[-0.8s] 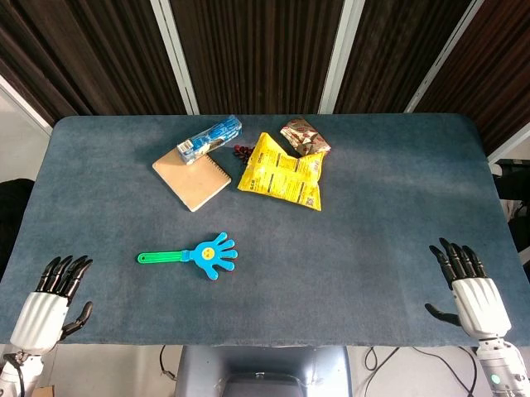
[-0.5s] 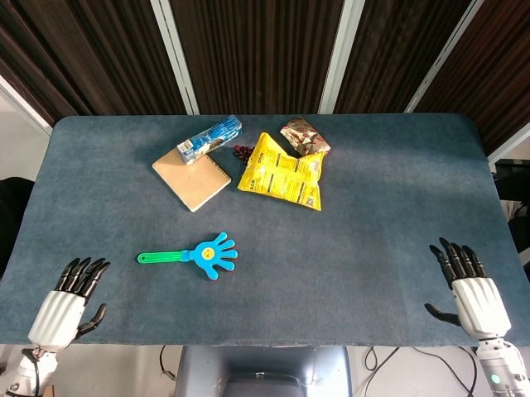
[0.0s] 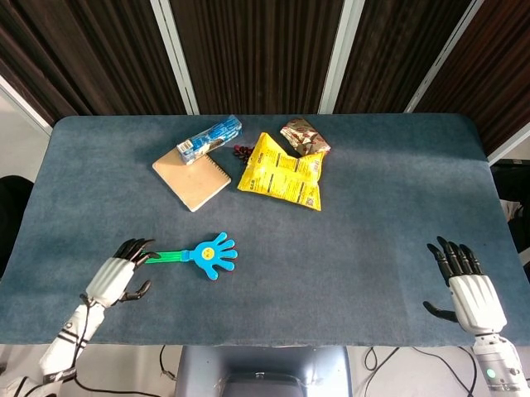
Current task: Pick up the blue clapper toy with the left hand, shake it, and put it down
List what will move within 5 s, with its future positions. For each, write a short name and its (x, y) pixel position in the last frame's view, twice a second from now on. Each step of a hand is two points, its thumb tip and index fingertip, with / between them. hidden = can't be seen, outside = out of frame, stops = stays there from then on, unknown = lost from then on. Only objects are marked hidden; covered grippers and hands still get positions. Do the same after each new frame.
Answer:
blue hand-shaped clapper toy: (196, 256) (196, 256) (196, 256) (196, 256) (195, 252) (187, 239) (180, 231) (186, 245) (176, 245) (142, 215) (194, 256)
left robot hand: (149, 281)/(160, 256) (166, 265)/(176, 241) (178, 265)/(187, 244) (185, 263)/(192, 249) (185, 259)/(191, 246) (177, 251)/(181, 236) (170, 246)/(173, 231) (172, 259)/(178, 241) (161, 258)/(171, 251) (133, 240)/(146, 245) (177, 264)/(185, 250)

